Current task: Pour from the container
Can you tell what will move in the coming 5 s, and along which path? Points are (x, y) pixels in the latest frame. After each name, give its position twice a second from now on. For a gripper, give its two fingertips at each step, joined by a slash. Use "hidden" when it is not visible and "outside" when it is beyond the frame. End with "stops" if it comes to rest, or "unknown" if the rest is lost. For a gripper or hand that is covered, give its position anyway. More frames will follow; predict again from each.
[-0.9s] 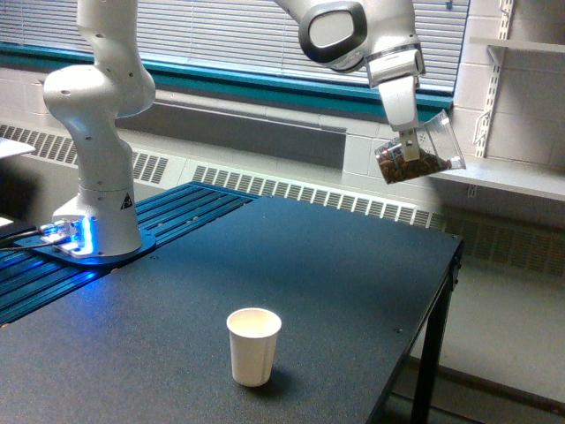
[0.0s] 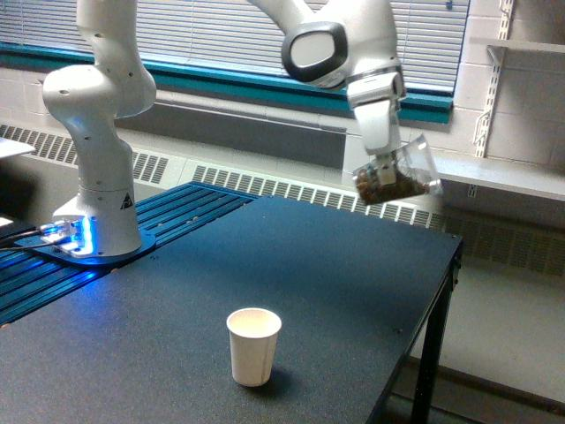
clear plastic container: (398, 176) (342, 200) (284, 224) (228, 243) (202, 255) (198, 267) (206, 273) (211, 274) (208, 273) stops
brown almonds: (388, 187) (332, 212) (274, 237) (219, 253) (192, 262) (190, 273) (199, 280) (206, 281) stops
gripper: (393, 176)/(394, 175) (343, 201)/(345, 201) (277, 227)/(280, 227) (218, 245)/(221, 245) (192, 256)/(195, 256) (191, 267)/(194, 267) (199, 273)/(202, 273) (206, 272)/(209, 272) (202, 272)/(204, 272) (202, 269)/(205, 269) (199, 267)/(202, 268)

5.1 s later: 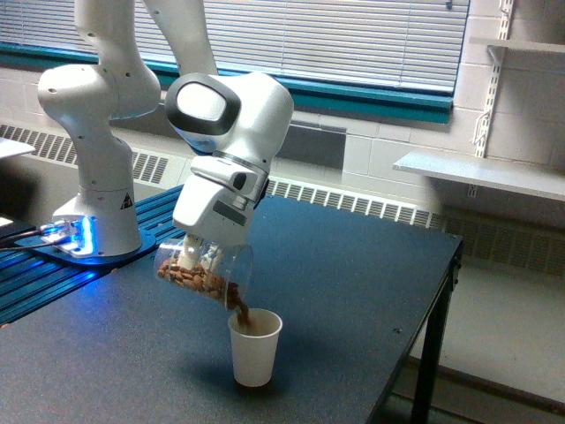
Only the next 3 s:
clear plastic container: (205, 269) (205, 269) (206, 265) (205, 261) (205, 258) stops
brown almonds: (204, 283) (210, 289) (220, 299) (233, 313) (247, 331) (255, 345) (255, 346)
gripper: (199, 267)/(201, 268) (198, 266)/(200, 266) (200, 262)/(202, 263) (198, 258)/(200, 258) (200, 255)/(201, 255) stops

